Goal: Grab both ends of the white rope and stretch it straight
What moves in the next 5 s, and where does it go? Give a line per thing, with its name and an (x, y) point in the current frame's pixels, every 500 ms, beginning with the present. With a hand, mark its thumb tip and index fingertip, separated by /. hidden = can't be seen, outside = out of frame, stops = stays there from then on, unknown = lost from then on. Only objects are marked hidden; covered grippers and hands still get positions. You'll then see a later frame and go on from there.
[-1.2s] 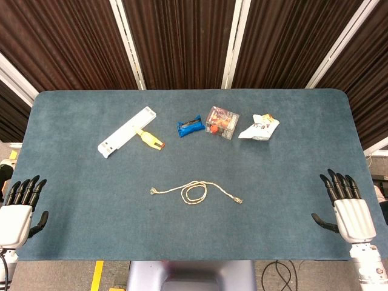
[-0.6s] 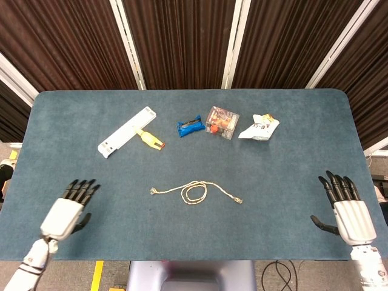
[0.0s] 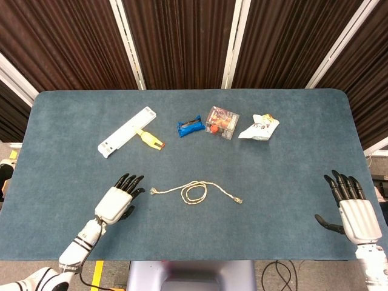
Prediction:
white rope: (195, 190) (195, 190) (195, 190) (195, 190) (195, 190) (195, 191) (192, 191) (189, 191) stops
left robot hand: (133, 206)/(144, 191) (142, 199)/(150, 187) (149, 196)/(156, 187) (153, 195)/(158, 189) (154, 194)/(157, 190) (152, 195)/(155, 191) (143, 195)/(146, 191) (137, 195)/(139, 192) (134, 194)/(136, 190) stops
right robot hand: (315, 215)/(324, 175) (316, 215)/(326, 175) (316, 215)/(326, 175) (317, 214)/(327, 175) (317, 214)/(327, 175) (312, 214)/(320, 174) (281, 209)/(281, 183) (249, 205)/(247, 192) (237, 202)/(236, 195) stops

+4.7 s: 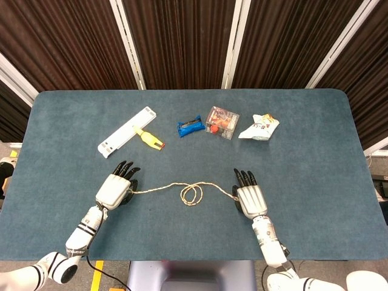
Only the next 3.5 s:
white rope: (187, 191) (188, 191) (192, 191) (199, 190) (203, 187) (205, 190) (207, 186) (210, 186)
left robot hand: (132, 193)/(135, 190) (132, 193)/(134, 189) (129, 191)/(131, 188) (117, 191)/(119, 188) (102, 192)/(104, 189) (95, 193)/(96, 190) (94, 193)/(95, 189) (96, 193)/(101, 182)
right robot hand: (236, 201)/(234, 196) (239, 199)/(238, 194) (252, 192)/(251, 188) (276, 185)/(275, 180) (299, 182)/(299, 177) (313, 182)/(313, 178) (318, 184)/(319, 179) (316, 189)/(317, 183)

